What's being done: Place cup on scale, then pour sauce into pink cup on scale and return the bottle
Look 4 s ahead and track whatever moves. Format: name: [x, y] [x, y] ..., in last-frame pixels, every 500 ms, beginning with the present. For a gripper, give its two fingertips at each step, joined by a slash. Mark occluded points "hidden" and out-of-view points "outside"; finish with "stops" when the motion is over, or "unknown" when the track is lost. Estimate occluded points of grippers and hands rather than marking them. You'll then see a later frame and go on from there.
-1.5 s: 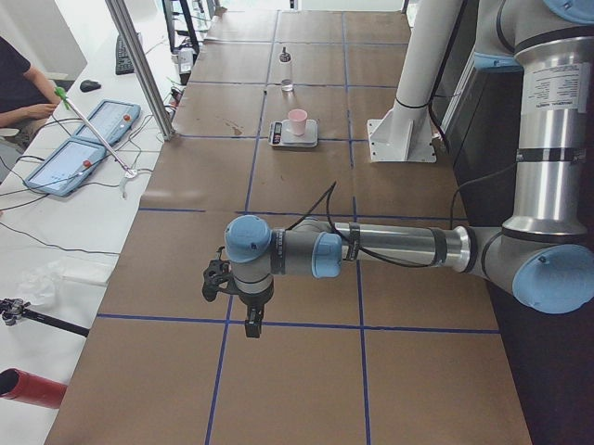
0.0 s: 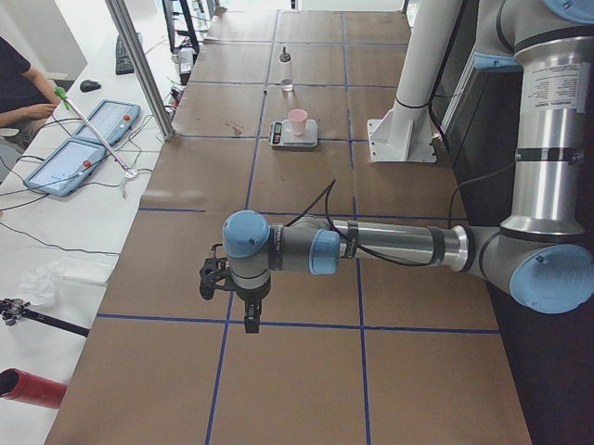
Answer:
robot's left gripper: [255, 326]/[258, 293] [250, 322]/[255, 288] [249, 320]/[254, 287] [248, 319]/[253, 286] [248, 320]/[252, 286] [250, 322]/[251, 288] [251, 323]/[253, 290] [247, 322]/[249, 289] [238, 321]/[240, 288]

